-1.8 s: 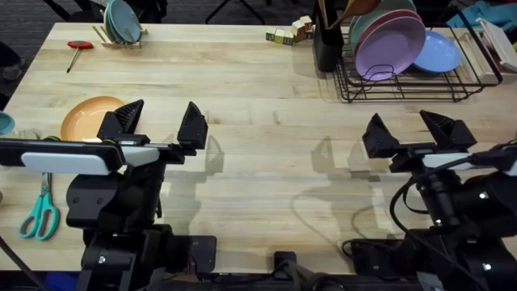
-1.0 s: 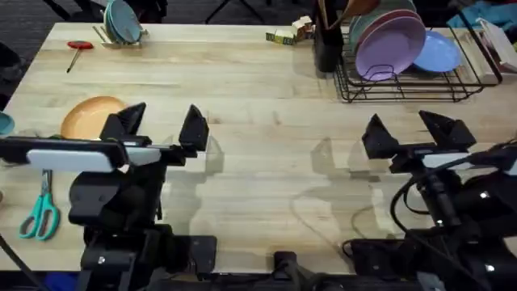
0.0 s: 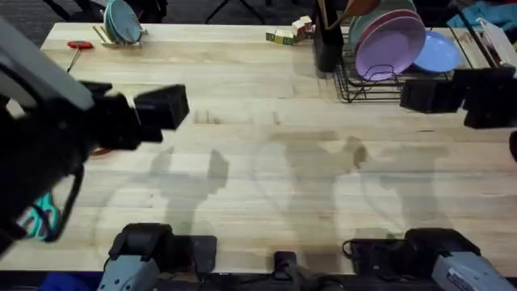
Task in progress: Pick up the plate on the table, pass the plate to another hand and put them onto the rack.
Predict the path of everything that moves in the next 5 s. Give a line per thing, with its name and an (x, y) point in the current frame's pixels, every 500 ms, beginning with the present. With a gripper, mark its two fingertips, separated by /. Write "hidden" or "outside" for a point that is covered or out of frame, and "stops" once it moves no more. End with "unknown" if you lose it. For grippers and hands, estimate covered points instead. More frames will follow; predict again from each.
orange plate: (95, 124) (95, 124) (95, 124) (95, 124) (95, 124) (95, 124) (95, 124) (96, 123) (100, 121) (121, 111) (142, 101)
robot's left gripper: (110, 83)/(170, 85) (104, 69)/(165, 70) (82, 89)/(133, 70) (48, 129)/(88, 96) (33, 158)/(61, 118) (57, 163)/(80, 128) (73, 170)/(93, 138) (78, 160)/(92, 138) (82, 149)/(82, 148) (97, 139)/(97, 139) (105, 104)/(105, 104)
robot's right gripper: (408, 86)/(460, 86) (400, 87)/(449, 87) (404, 73)/(454, 72) (404, 73)/(454, 72) (404, 73)/(454, 72) (404, 71)/(454, 71) (404, 71)/(454, 71) (404, 71)/(455, 71) (393, 73)/(439, 74) (393, 54)/(439, 57) (375, 43)/(416, 44)

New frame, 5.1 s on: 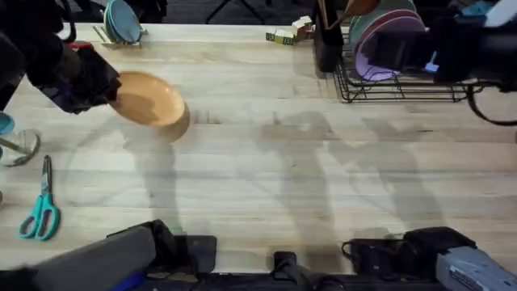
orange plate: (146, 99) (169, 64) (210, 55) (251, 46) (257, 47) (257, 47) (257, 47) (257, 46) (256, 44) (258, 54) (265, 64)
robot's left gripper: (105, 97)/(105, 97) (126, 57)/(126, 57) (184, 25)/(184, 25) (208, 25)/(208, 25) (215, 24)/(215, 24) (215, 24)/(215, 24) (215, 24)/(215, 24) (215, 24)/(215, 24) (215, 25)/(215, 25) (211, 26)/(220, 23) (194, 15)/outside
robot's right gripper: (367, 40)/(408, 38) (336, 29)/(377, 18) (305, 49)/(343, 35) (304, 43)/(342, 33) (295, 52)/(331, 44) (287, 51)/(322, 44) (281, 52)/(314, 46) (286, 53)/(307, 49) (296, 45)/(296, 45) stops

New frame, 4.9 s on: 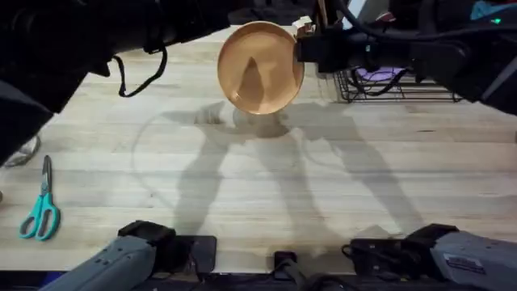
orange plate: (261, 68) (280, 50) (330, 23) (408, 2) (456, 2) (442, 11) (428, 21) (413, 35) (398, 51) (392, 57) (392, 55)
robot's left gripper: (194, 20)/(239, 2) (192, 2)/outside outside outside outside outside outside outside outside outside outside
robot's right gripper: (296, 46)/(296, 46) (314, 30)/(314, 30) outside outside outside outside outside (415, 3)/(415, 3) (399, 25)/(399, 25) (389, 50)/(387, 35) (390, 58)/(396, 13)

